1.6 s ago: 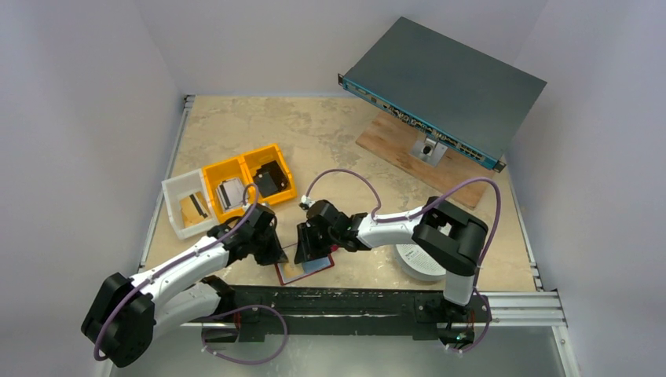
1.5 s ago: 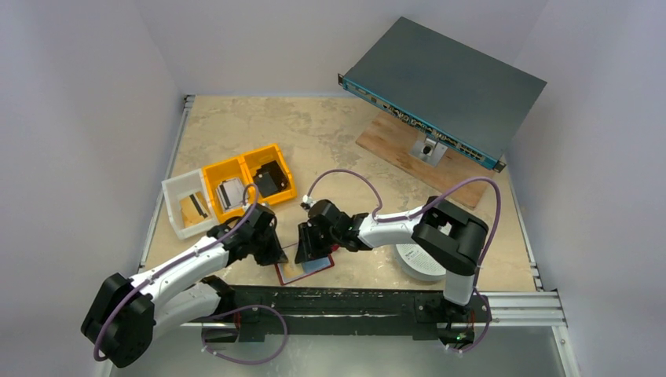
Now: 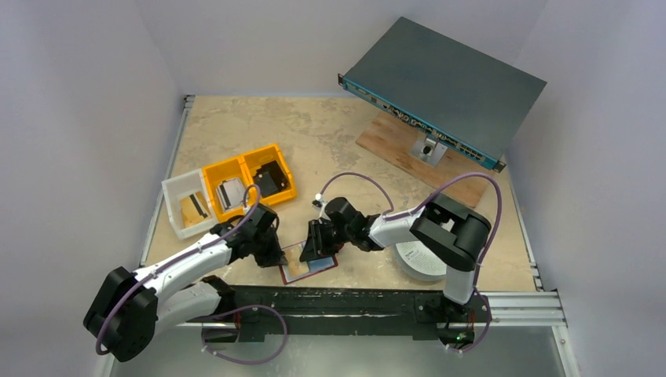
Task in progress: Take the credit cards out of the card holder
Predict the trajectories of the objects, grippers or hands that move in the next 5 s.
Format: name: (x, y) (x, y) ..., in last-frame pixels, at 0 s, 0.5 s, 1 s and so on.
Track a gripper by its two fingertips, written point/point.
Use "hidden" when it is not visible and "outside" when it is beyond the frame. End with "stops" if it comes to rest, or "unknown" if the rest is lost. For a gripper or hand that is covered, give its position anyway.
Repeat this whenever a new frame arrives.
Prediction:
robot's right gripper: (300, 260)/(305, 260) (303, 260)/(306, 260) (306, 260)/(307, 261) (311, 258)/(312, 258) (310, 257)/(312, 257) (308, 259)/(310, 259) (312, 259)/(314, 260) (309, 257)/(311, 258) (306, 260)/(308, 260) (309, 259)/(309, 260) (314, 257)/(316, 258)

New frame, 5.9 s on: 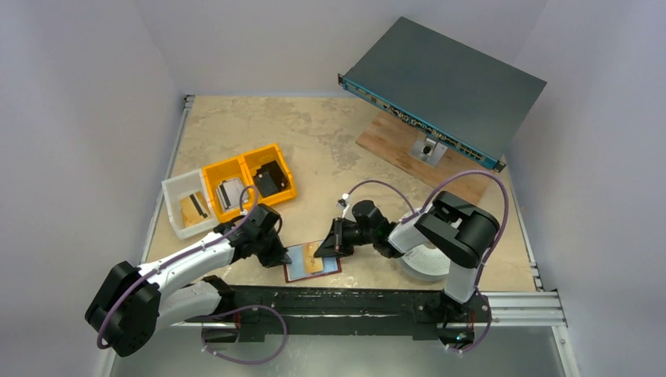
gold credit card: (313, 257) (322, 253) (325, 248) (321, 242) (313, 236) (303, 231) (274, 226) (230, 215) (198, 203) (198, 206) (195, 209)
robot's left gripper: (288, 261)/(289, 261) (287, 260)/(287, 260) (281, 257)/(282, 256) (286, 245)/(299, 239) (298, 237)/(308, 232) (307, 230)/(308, 230) (279, 227)/(279, 226) (204, 213)/(205, 212) (186, 195)/(187, 194) (180, 202)/(186, 200) (177, 201)/(198, 193)
robot's right gripper: (315, 254)/(316, 254) (324, 249)/(325, 249) (327, 243)/(327, 244) (323, 238)/(324, 238) (310, 230)/(310, 231) (310, 229)/(311, 229) (309, 222)/(325, 226) (319, 227)/(339, 226) (322, 232)/(343, 230) stops

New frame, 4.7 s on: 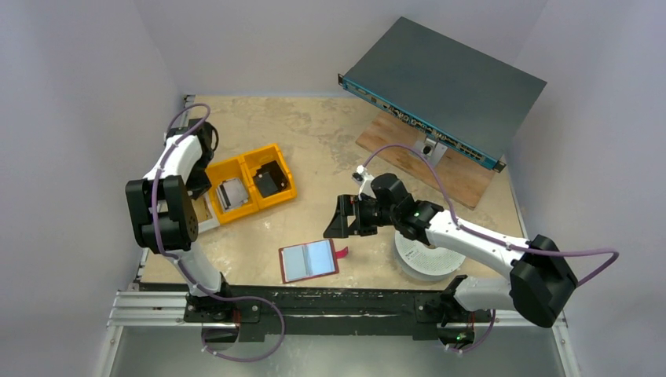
robot's left gripper: (176, 203)/(192, 199) (184, 202)/(208, 191) (238, 222)/(261, 214) (257, 234)/(277, 226) (245, 247)/(267, 233) (244, 245)/(266, 230) (251, 246)/(272, 232) (275, 258)/(284, 252) (283, 261)/(291, 257) (287, 261)/(294, 258) (294, 259)/(295, 258)
robot's right gripper: (324, 234)/(345, 232) (324, 236)/(346, 234) (321, 234)/(346, 230) (311, 242)/(336, 236) (291, 257)/(309, 250) (291, 263)/(308, 255) (300, 258)/(304, 256) stops

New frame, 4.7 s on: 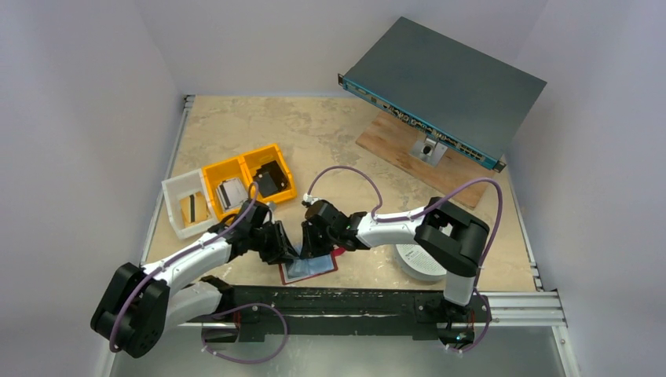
robot's left gripper: (293, 259)/(298, 256) (291, 259)/(291, 258) (289, 258)/(289, 258) (298, 256)/(298, 255) (316, 253)/(319, 252) (326, 250)/(332, 248) (316, 244)/(324, 241) (290, 256)/(292, 255) (291, 259)/(292, 259) stops
robot's right gripper: (302, 257)/(304, 257) (301, 257)/(305, 256) (296, 248)/(309, 245) (315, 241)/(330, 239) (320, 239)/(334, 237) (331, 234)/(346, 233) (331, 237)/(344, 236) (311, 259)/(320, 257) (304, 263)/(312, 261) stops

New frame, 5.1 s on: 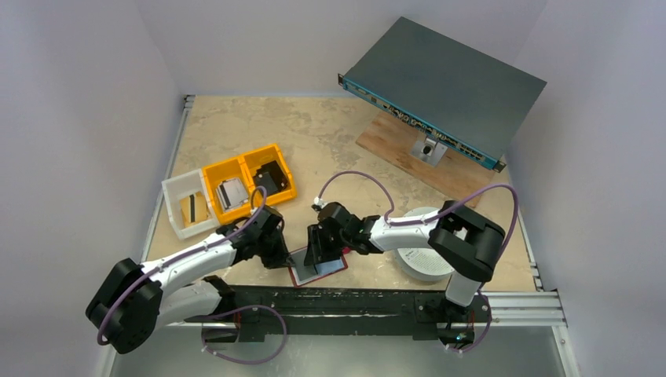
robot's right gripper: (305, 263)/(313, 262) (309, 261)/(316, 261) (314, 259)/(319, 260) (316, 259)/(318, 260) (316, 261)/(318, 262) (318, 259)/(318, 260) (317, 258)/(320, 259) (317, 259)/(319, 260) (316, 260)/(317, 261) (318, 259)/(319, 259) (321, 258)/(322, 258)

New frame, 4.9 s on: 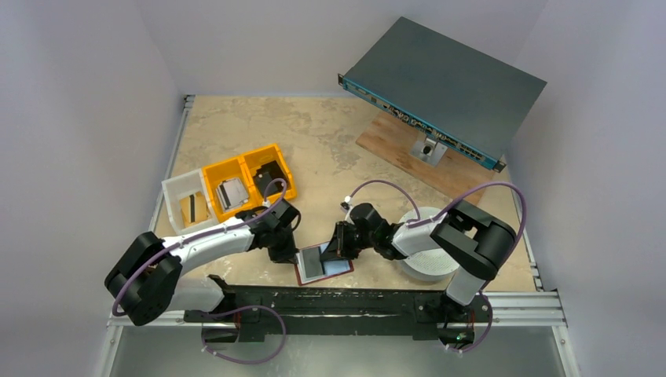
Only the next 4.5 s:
black credit card: (312, 262) (313, 262) (315, 261) (318, 260) (323, 259) (328, 258) (331, 254) (332, 248) (327, 236) (320, 230)
robot's left gripper: (296, 261)/(297, 261) (303, 256)/(304, 256) (304, 258)/(305, 258) (302, 258)/(302, 258) (300, 259)/(300, 258) (299, 259)/(300, 259) (298, 259)/(299, 259) (297, 244)/(310, 240) (296, 237)/(312, 230) (309, 228)/(318, 222)
robot's right gripper: (321, 258)/(322, 258) (322, 257)/(323, 258) (323, 257)/(324, 257) (325, 256)/(326, 256) (329, 254)/(330, 254) (336, 251)/(337, 251) (339, 247)/(340, 247) (339, 243)/(340, 243) (334, 230)/(335, 230) (327, 223)/(328, 224)

